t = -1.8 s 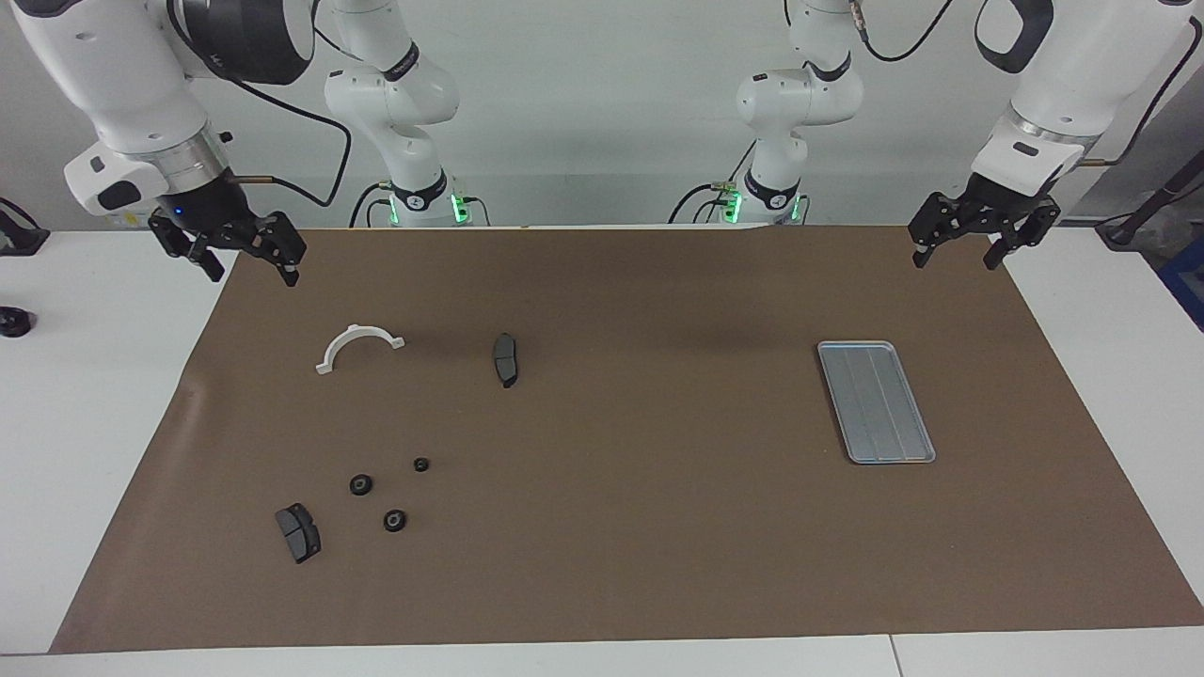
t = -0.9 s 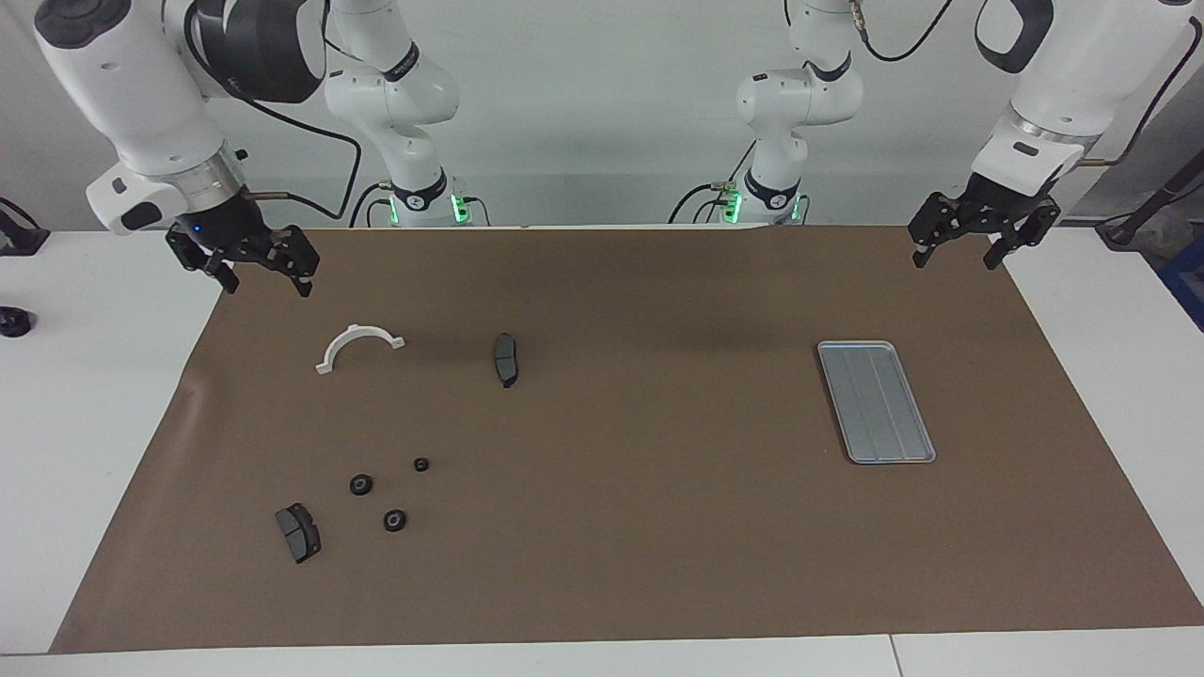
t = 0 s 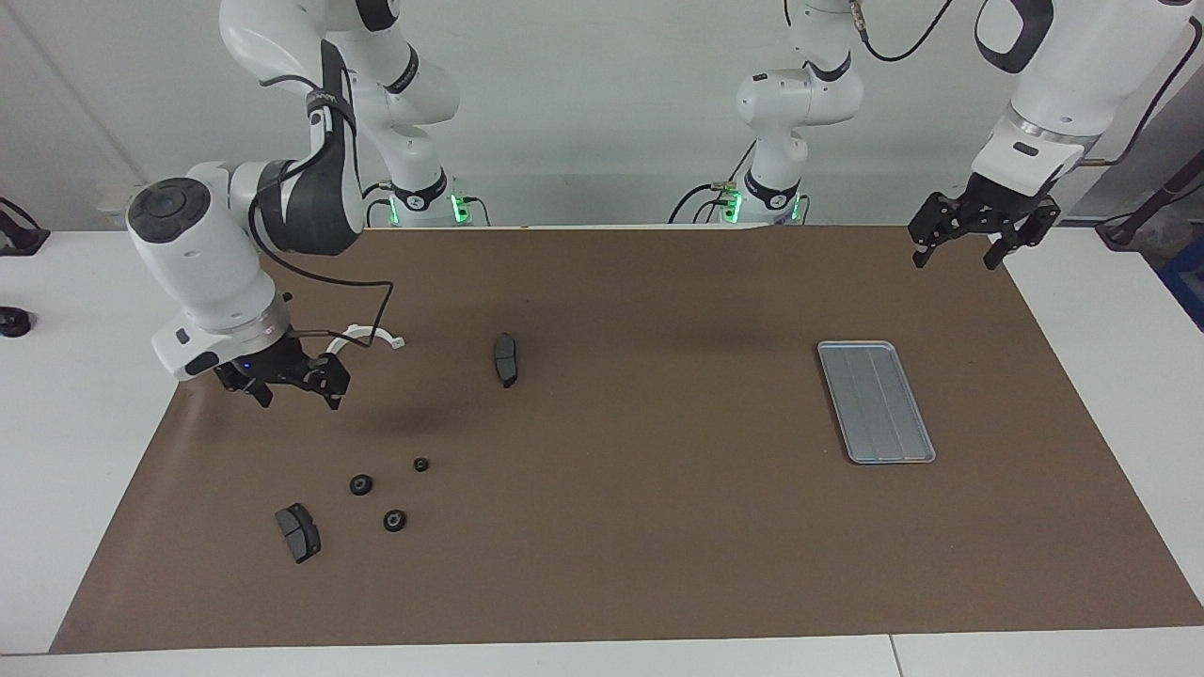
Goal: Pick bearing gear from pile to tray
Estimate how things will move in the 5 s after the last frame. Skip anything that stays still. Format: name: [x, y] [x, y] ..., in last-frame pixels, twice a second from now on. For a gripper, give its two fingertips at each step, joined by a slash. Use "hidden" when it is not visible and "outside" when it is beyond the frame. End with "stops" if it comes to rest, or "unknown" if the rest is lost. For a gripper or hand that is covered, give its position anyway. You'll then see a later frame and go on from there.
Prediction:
black bearing gear: [361, 485] [361, 485] [361, 485] [361, 485] [361, 485] [361, 485] [361, 485] [361, 484] [376, 478] [448, 457] [572, 426]
robot's right gripper: [270, 403]/[333, 406] [284, 446]/[345, 449] [311, 480]/[368, 480] [327, 484]/[378, 485] [337, 486]/[373, 487] [343, 485]/[375, 486] [349, 484]/[375, 485] [353, 484]/[374, 485] [356, 478]/[378, 478] [440, 461]/[463, 457] [564, 424]/[586, 418]

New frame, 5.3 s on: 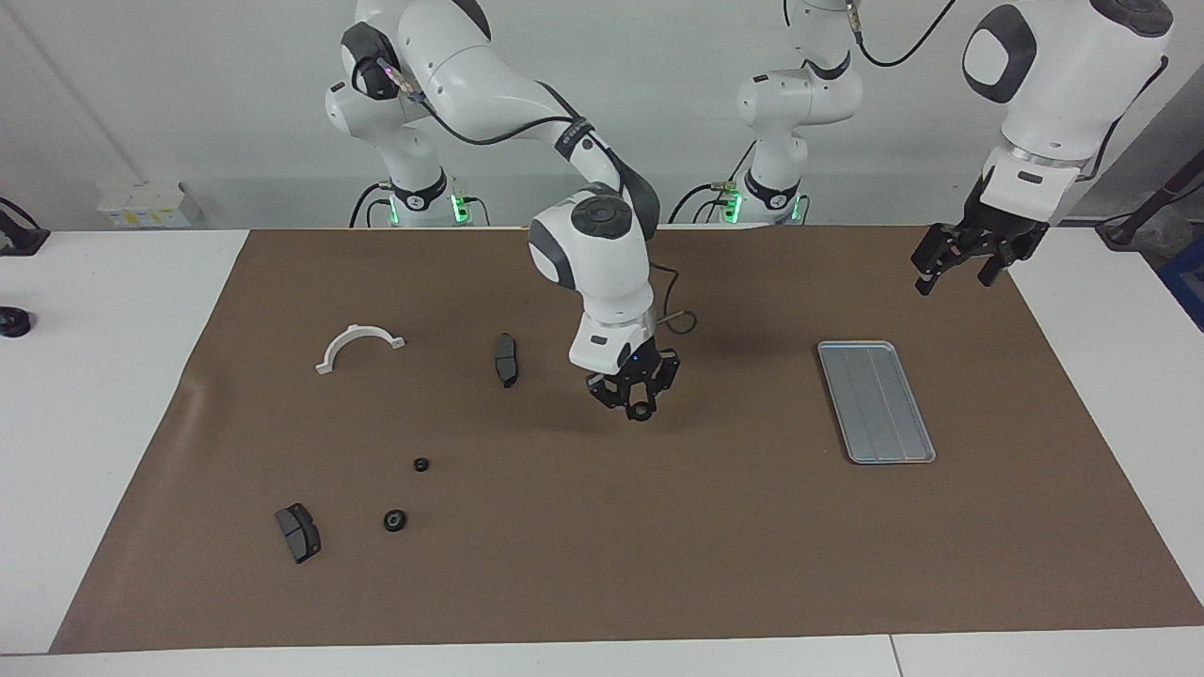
black bearing gear: [640, 410] [703, 392] [714, 396] [716, 404] [717, 404] [717, 404] [717, 404] [717, 404] [783, 387] [846, 375] [868, 373]
robot's left gripper: [928, 289]/[985, 280] [909, 310]/[960, 295] [908, 312]/[958, 297] [854, 355]/[901, 338] [740, 407]/[780, 385] [709, 419]/[740, 401] [705, 416]/[728, 402] [712, 411]/[726, 402] [757, 397]/[772, 389] [903, 376]/[919, 370] [875, 377]/[890, 371]
robot's right gripper: [631, 417]/[651, 410] [698, 399]/[717, 392] [697, 395]/[730, 383] [669, 415]/[711, 403] [543, 484]/[583, 478] [434, 521]/[477, 516] [375, 531]/[417, 530] [370, 532]/[409, 531] [376, 527]/[414, 526] [376, 523]/[409, 522] [383, 521]/[405, 521]

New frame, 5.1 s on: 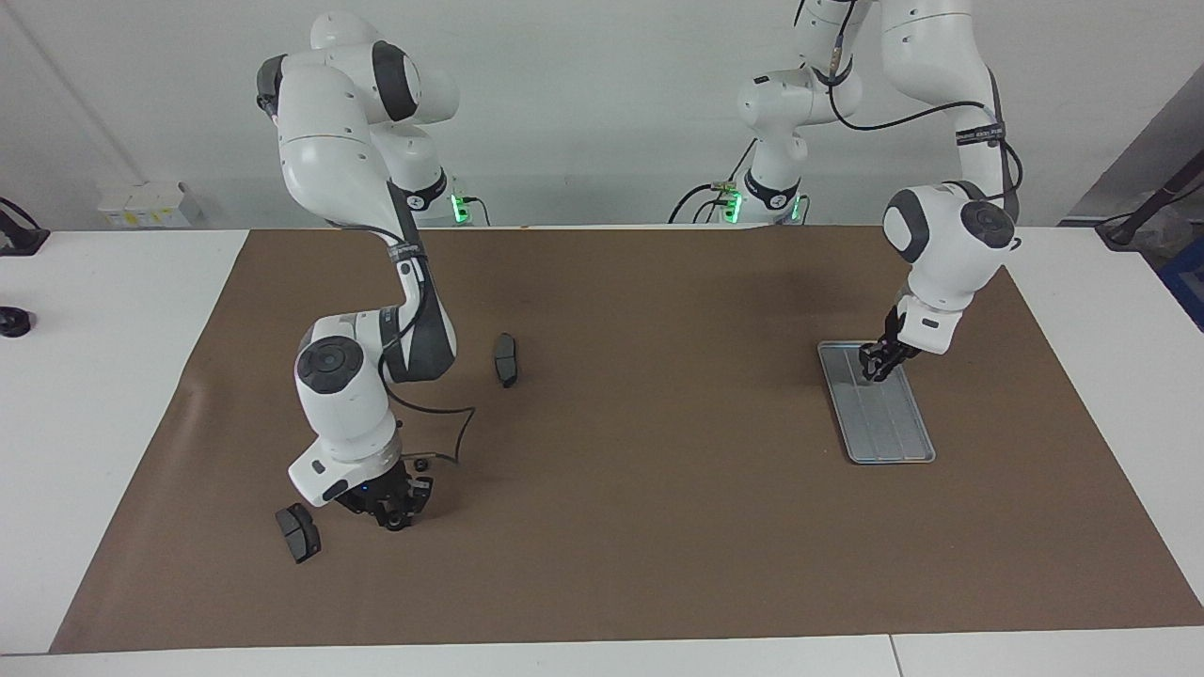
black bearing gear: [395, 521] [460, 505] [580, 463] [670, 424] [708, 411] [705, 423] [705, 423] [705, 423] [705, 423] [709, 422] [777, 410]
robot's left gripper: [872, 377]/[886, 372] [862, 380]/[896, 368] [879, 377]/[922, 363] [882, 376]/[926, 363] [876, 377]/[921, 364] [866, 378]/[912, 366] [782, 393]/[825, 376] [704, 441]/[744, 418] [695, 435]/[721, 419] [696, 427]/[713, 417] [763, 417]/[778, 407]
robot's right gripper: [384, 521]/[405, 521] [444, 509]/[466, 507] [571, 471]/[592, 465] [682, 422]/[701, 414] [705, 405]/[736, 393] [671, 430]/[714, 417] [528, 486]/[575, 480] [406, 507]/[451, 505] [405, 490]/[441, 491] [407, 469]/[438, 470] [406, 460]/[434, 462]

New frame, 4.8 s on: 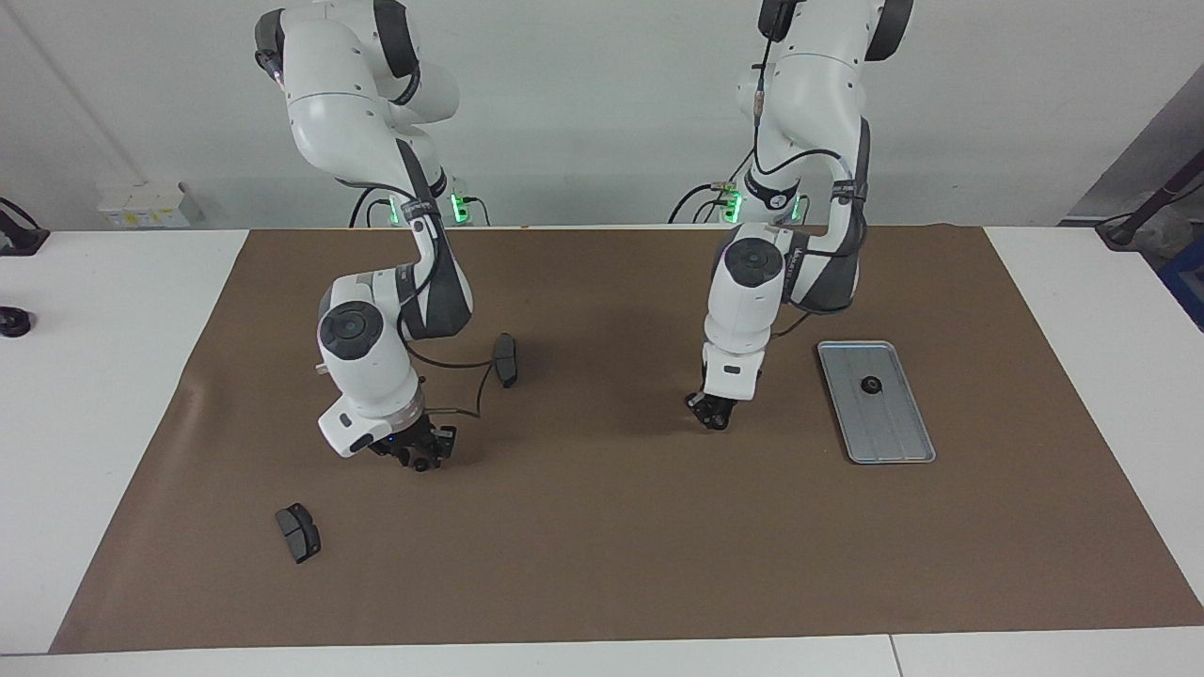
black bearing gear: [715, 419] [829, 397] [860, 380] [845, 366] stops
small black bearing gear: [421, 464] [419, 464] [414, 464] [442, 460] [527, 446] [646, 404] [700, 390] [702, 408] stops
robot's left gripper: [714, 425]/[729, 416] [868, 406]/[883, 397] [851, 380]/[866, 372] [839, 369]/[853, 362] [841, 370]/[875, 354] [879, 368]/[922, 348] [878, 372]/[922, 354] [850, 383]/[895, 366] [727, 406]/[766, 388] [685, 414]/[708, 402] [693, 416]/[712, 405]
robot's right gripper: [406, 462]/[436, 464] [402, 460]/[425, 461] [406, 460]/[421, 461] [408, 461]/[422, 462] [515, 446]/[529, 444] [649, 398]/[662, 394] [692, 390]/[709, 383] [669, 400]/[709, 388] [531, 396]/[579, 388] [412, 360]/[464, 353] [271, 289]/[329, 285]

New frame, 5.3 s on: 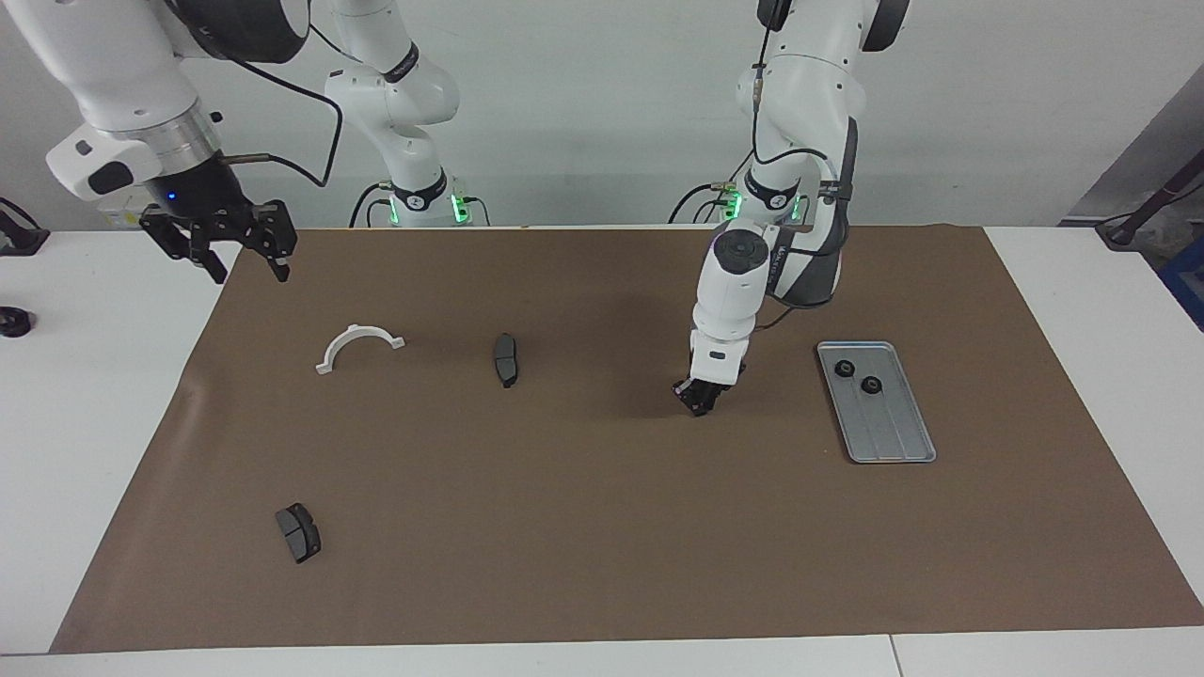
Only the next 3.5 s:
small black bearing gear: [702, 408] [760, 407] [866, 397] [877, 399] [868, 404] stops
robot's left gripper: [698, 414]/[708, 408] [743, 414]/[753, 408] [885, 400]/[895, 395] [875, 403]/[885, 399] [859, 409]/[890, 397] [867, 373]/[920, 365] [876, 291]/[936, 287] [888, 245]/[950, 246]
robot's right gripper: [223, 278]/[281, 276] [201, 281]/[257, 280] [161, 244]/[234, 245] [169, 242]/[240, 244] [176, 244]/[248, 246] [199, 264]/[269, 264] [224, 283]/[293, 283] [226, 283]/[294, 283]

